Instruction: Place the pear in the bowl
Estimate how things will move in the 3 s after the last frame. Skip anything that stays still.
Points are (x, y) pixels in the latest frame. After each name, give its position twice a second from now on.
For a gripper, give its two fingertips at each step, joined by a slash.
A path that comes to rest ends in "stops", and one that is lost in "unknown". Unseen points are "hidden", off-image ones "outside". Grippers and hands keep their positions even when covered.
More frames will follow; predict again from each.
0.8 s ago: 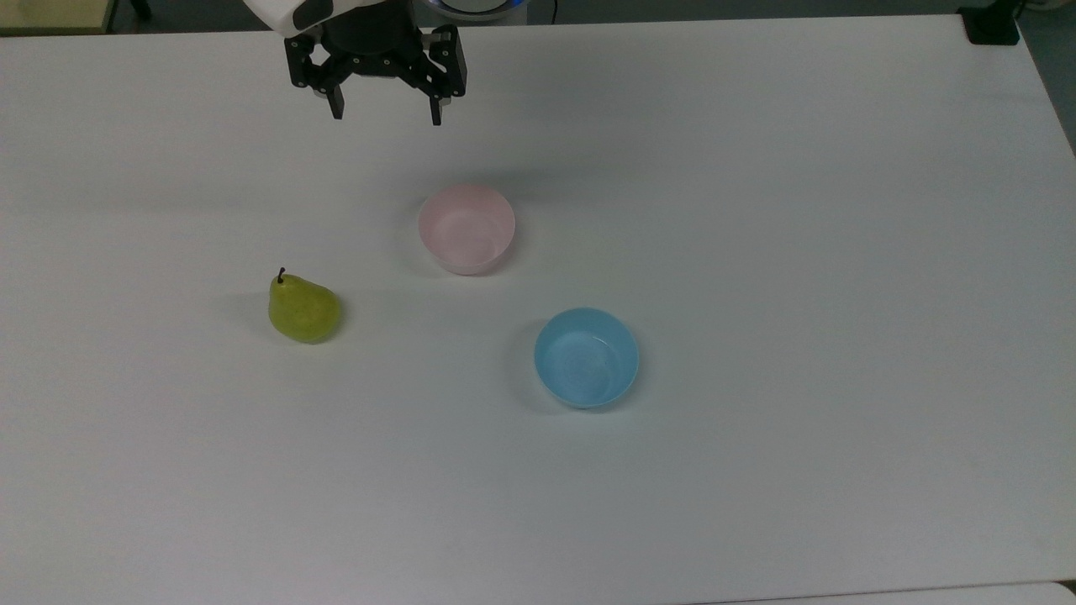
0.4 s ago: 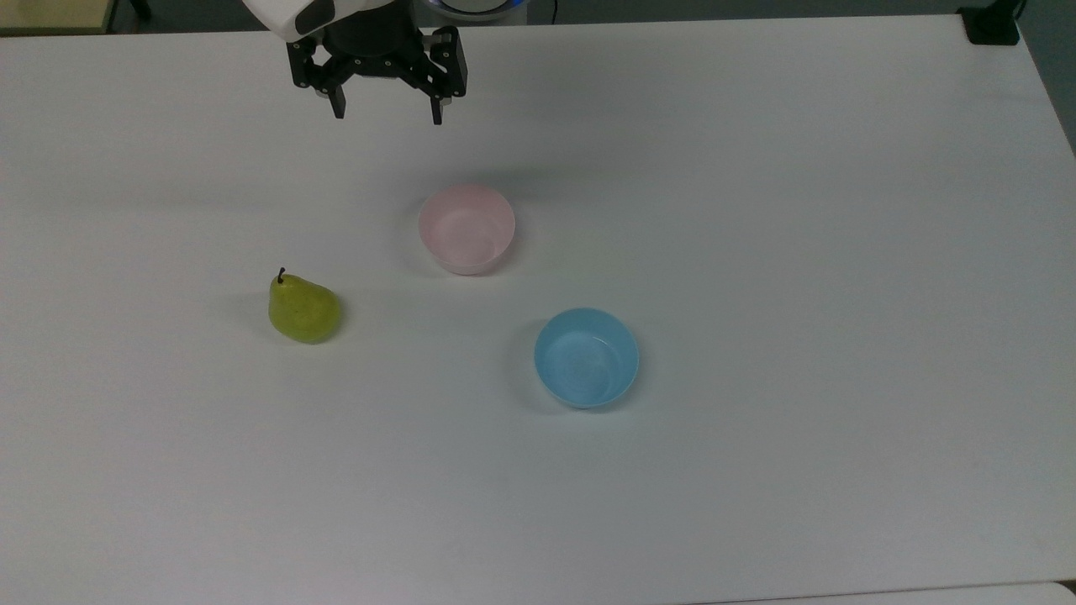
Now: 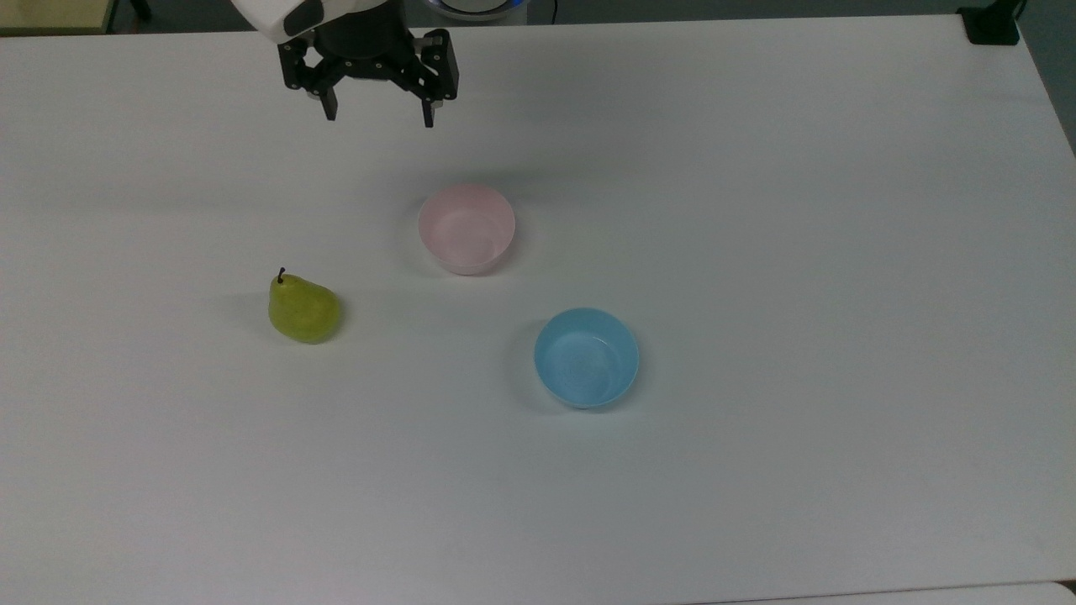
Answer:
green pear: (304, 308) (304, 308) (302, 309) (296, 311) (313, 289) (425, 223) (457, 215)
gripper: (336, 115)/(424, 121) (267, 188)/(352, 188) (250, 284)/(329, 281) (259, 315)/(326, 312) (276, 291)/(340, 286) (400, 219)/(461, 211) (430, 219)/(488, 214)

